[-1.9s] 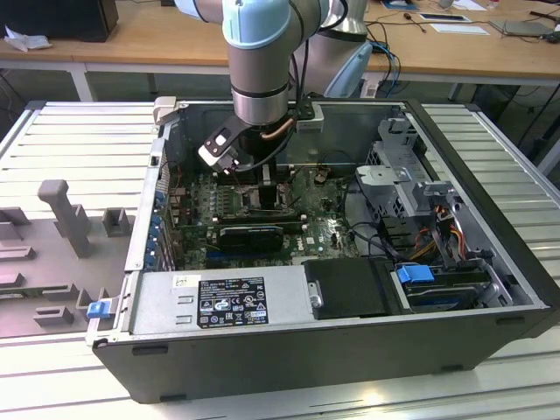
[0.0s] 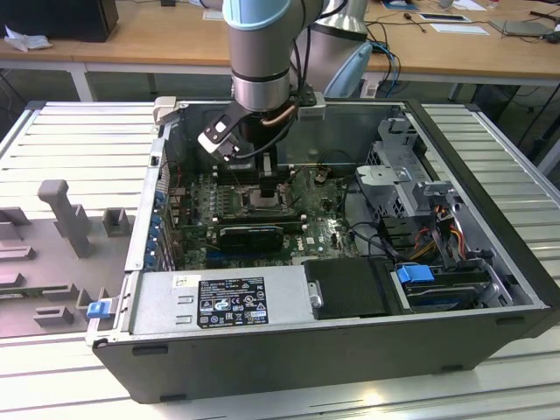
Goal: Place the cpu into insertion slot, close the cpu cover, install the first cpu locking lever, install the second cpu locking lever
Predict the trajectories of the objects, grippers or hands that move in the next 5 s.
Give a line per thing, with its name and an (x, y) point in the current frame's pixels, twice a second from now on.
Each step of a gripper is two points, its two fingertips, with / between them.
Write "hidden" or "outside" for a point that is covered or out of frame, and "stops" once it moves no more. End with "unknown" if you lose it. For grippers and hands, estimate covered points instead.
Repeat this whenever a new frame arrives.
gripper: (268, 203)/(266, 185) (268, 192)/(268, 192) (268, 190)/(268, 190) (268, 188)/(268, 188) (270, 188)/(270, 188) (270, 188)/(270, 188) (270, 187)/(270, 187) (271, 186)/(271, 186) (273, 185)/(273, 185) stops

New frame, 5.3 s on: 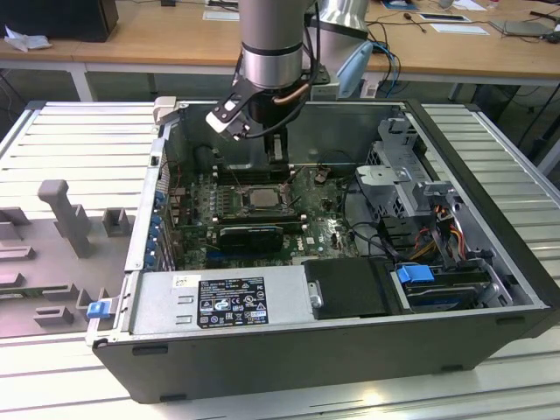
gripper: (276, 180)/(276, 180) (278, 180)/(278, 179) (281, 179)/(281, 179) (282, 178)/(282, 177) (283, 175)/(282, 175) (283, 173)/(283, 173) (283, 173)/(283, 173) (283, 172)/(283, 172) (283, 171)/(283, 170) (287, 169)/(287, 169) (292, 169)/(292, 169)

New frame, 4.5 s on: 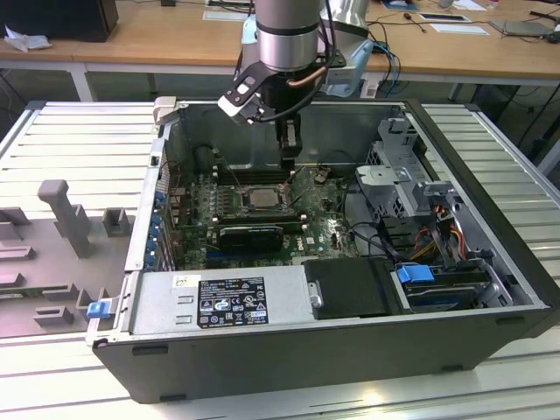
gripper: (287, 169)/(287, 169) (292, 169)/(292, 169) (296, 169)/(296, 169) (300, 169)/(300, 169) (302, 169)/(302, 169) (307, 169)/(307, 169) (314, 169)/(314, 169) (318, 170)/(318, 169) stops

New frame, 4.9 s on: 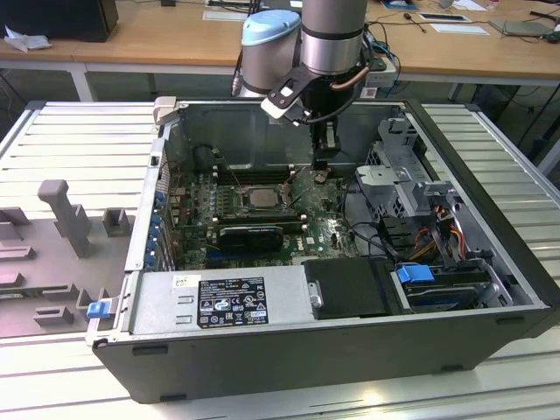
gripper: (320, 170)/(319, 170) (321, 170)/(321, 170) (322, 170)/(322, 170) (321, 177)/(321, 177) (316, 180)/(316, 180) (315, 180)/(315, 180) (314, 180)/(314, 180) (312, 180)/(312, 180) stops

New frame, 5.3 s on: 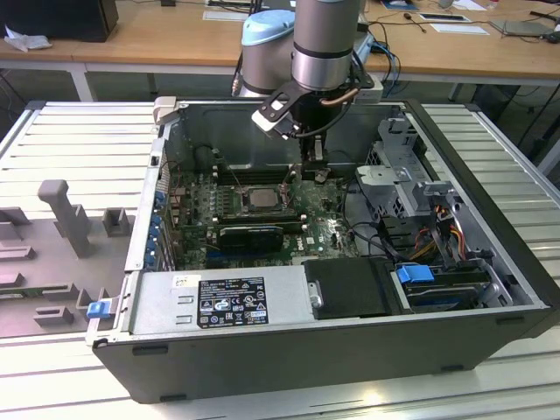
metal CPU socket cover: (291, 183) (290, 183) (288, 182) (287, 182) (287, 182) (286, 182) (285, 182) (285, 182) (284, 182) (283, 182) (279, 186)
gripper: (307, 180)/(307, 180) (306, 180)/(306, 180) (304, 180)/(304, 180) (302, 180)/(302, 180) (301, 180)/(301, 180) (300, 180)/(300, 180) (299, 180)/(299, 180) stops

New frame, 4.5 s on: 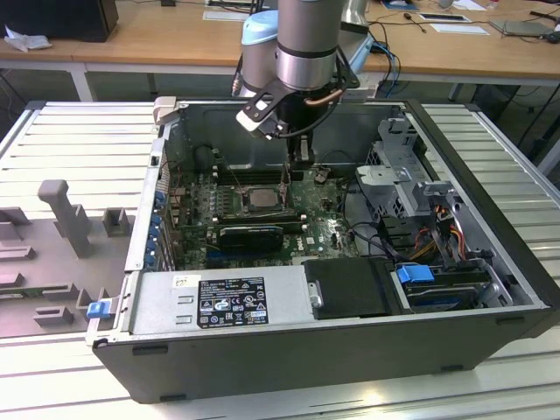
metal CPU socket cover: (283, 182) (279, 186) (274, 189) (269, 193) (264, 197) stops
gripper: (296, 180)/(296, 180) (295, 180)/(295, 180) (294, 180)/(294, 180) (291, 182)/(291, 182) (279, 185)/(279, 185) (275, 185)/(275, 185) (273, 185)/(273, 185) (271, 185)/(271, 185) (268, 186)/(268, 185) stops

